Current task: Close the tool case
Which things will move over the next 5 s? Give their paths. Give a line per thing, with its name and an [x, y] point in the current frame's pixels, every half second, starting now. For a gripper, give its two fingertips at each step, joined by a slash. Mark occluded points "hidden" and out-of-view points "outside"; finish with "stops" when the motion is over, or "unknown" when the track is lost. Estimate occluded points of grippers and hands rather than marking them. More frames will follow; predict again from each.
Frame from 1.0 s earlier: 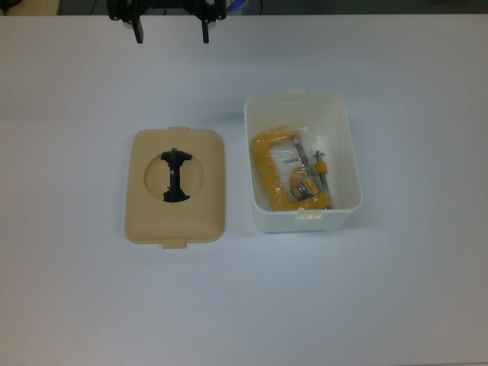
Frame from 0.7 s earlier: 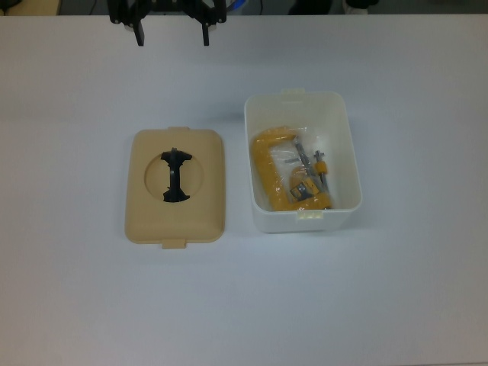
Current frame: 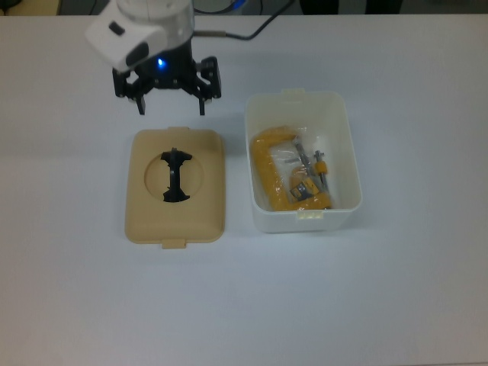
tan lid with black handle: [175, 186] [175, 186] [175, 186] [175, 186] [173, 188] [146, 170] [138, 115] [233, 122] [276, 122] [284, 135] [294, 142]
gripper: [145, 109]/[200, 110] [144, 118]/[195, 120] [143, 148]/[190, 151] [159, 163]/[186, 164] [171, 165]/[176, 165] [137, 145]/[142, 145] [120, 74]/[127, 73] [228, 90]/[235, 90] [280, 88]/[287, 88] [286, 106]/[292, 107] [299, 113]/[305, 113]

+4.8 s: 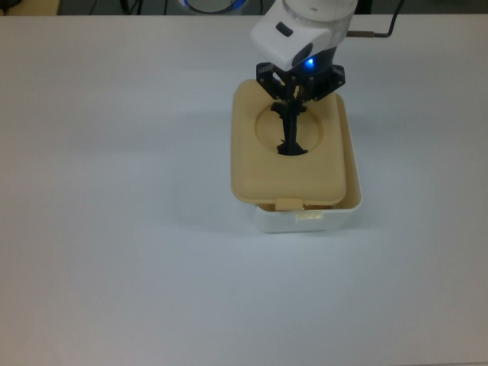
tan lid with black handle: [288, 142] [302, 142] stops
gripper: [290, 112]/[296, 112] [303, 119]/[315, 119] [287, 122]/[329, 122] [225, 71]/[282, 75] [149, 14]/[210, 18] [140, 2]/[200, 3] [138, 2]/[197, 4] [130, 9]/[190, 14] [129, 14]/[187, 19] [129, 14]/[187, 19] unknown

